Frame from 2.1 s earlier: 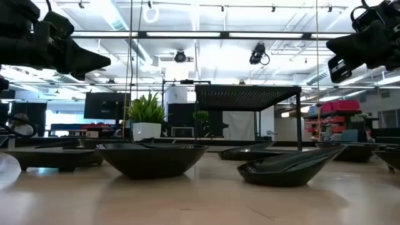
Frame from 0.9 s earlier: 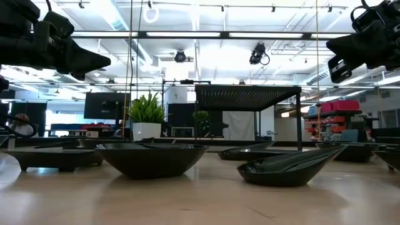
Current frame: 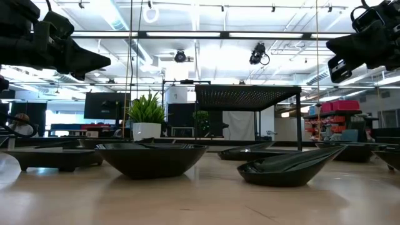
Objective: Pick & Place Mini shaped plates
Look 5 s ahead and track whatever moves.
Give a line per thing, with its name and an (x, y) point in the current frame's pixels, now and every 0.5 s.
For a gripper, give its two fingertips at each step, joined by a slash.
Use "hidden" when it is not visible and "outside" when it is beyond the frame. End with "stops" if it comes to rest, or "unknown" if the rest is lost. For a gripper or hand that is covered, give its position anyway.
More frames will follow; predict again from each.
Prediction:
small black oval dish: (105, 144) (105, 144) (105, 144) (105, 144) (105, 144) (105, 144) (101, 145) (99, 145) (99, 145) (108, 144) (127, 124)
robot's left gripper: (111, 64)/(110, 63) (96, 24)/(93, 19) (111, 35)/(109, 32) (108, 101)/(106, 99) (110, 128)/(103, 124) (110, 141)/(105, 137) (99, 132)/(78, 129) (87, 126)/(60, 129) (87, 149)/(66, 155) (84, 150)/(74, 153) (98, 127)/(97, 127)

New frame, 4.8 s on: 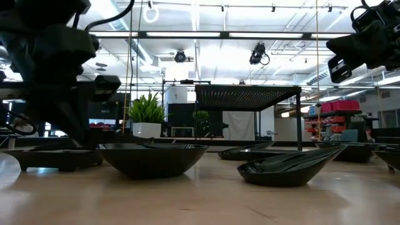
small black oval dish: (121, 142) (137, 96) (205, 27) (209, 67) (211, 92) stops
robot's left gripper: (88, 141)/(87, 141) (124, 82)/(123, 82) (210, 25)/(210, 25) (223, 79)/(223, 79) (217, 91)/(217, 91) (220, 93)/(220, 94) (220, 97)/(221, 97) (221, 97)/(222, 97) (221, 87)/(227, 88) (204, 57)/(208, 54) (180, 38)/(180, 29)

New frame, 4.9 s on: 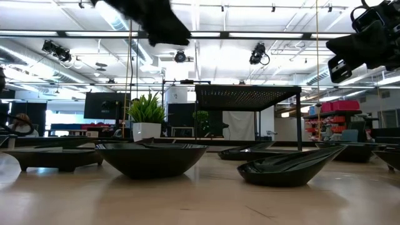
robot's left gripper: (187, 42)/(189, 35) (147, 21)/(144, 6) (135, 11)/outside (144, 23)/(143, 7) (147, 27)/(147, 12) (147, 27)/(147, 12) (147, 28)/(147, 13) (147, 28)/(147, 13) (147, 28)/(147, 14) stops
robot's right gripper: (330, 44)/(328, 46) (330, 44)/(328, 46) outside/(333, 2) outside (294, 52)/(291, 53) (289, 118)/(271, 112) (264, 145)/(253, 139) (264, 136)/(255, 132) (290, 134)/(283, 137) (277, 141)/(269, 141) (281, 146)/(272, 146)

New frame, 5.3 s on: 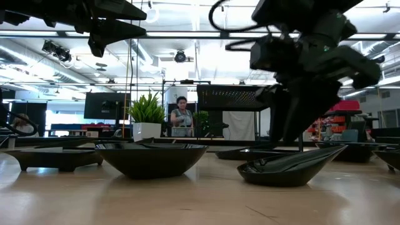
black teardrop dish: (242, 151) (242, 151) (242, 151) (242, 151) (236, 150) (230, 139) (221, 113) (210, 68) (203, 36) (249, 46) (263, 70)
robot's right gripper: (286, 141)/(273, 142) (291, 131)/(269, 124) (290, 151)/(265, 134) (279, 149)/(265, 137) (275, 147)/(272, 145) (266, 139)/(265, 138) (253, 106)/(252, 105) (239, 57)/(238, 56) (236, 23)/(235, 22) (276, 35)/(275, 34) (273, 60)/(273, 59)

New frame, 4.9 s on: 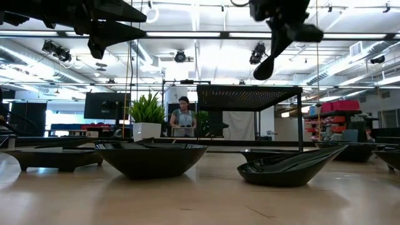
black teardrop dish: (264, 68) (253, 79) (252, 90) (252, 94) stops
robot's left gripper: (146, 33)/(146, 19) (146, 39)/(147, 25) stops
robot's right gripper: (274, 58)/(274, 58) (260, 71)/(260, 70) (258, 89)/(258, 88) (261, 96)/(258, 93) (263, 95)/(259, 88) (260, 88)/(256, 83) (254, 88)/(251, 83) (260, 92)/(255, 88) (256, 91)/(253, 87) (250, 75)/(249, 72) outside/(263, 1)

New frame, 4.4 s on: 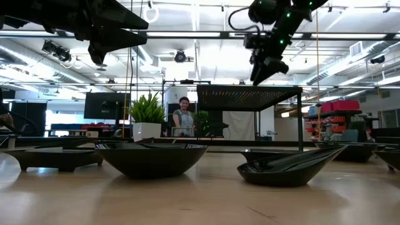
black footed square plate: (273, 157) (273, 157) (273, 157) (273, 157) (273, 157) (273, 157) (273, 157) (273, 157) (273, 157) (264, 157) (247, 131)
robot's right gripper: (253, 85)/(251, 80) (259, 19)/(252, 22) outside (282, 107)/(274, 111) (266, 139)/(267, 139) (284, 137)/(275, 136) (317, 135)/(284, 128) (304, 148)/(281, 140) (308, 167)/(287, 158) (294, 161)/(289, 159) (270, 129)/(268, 128)

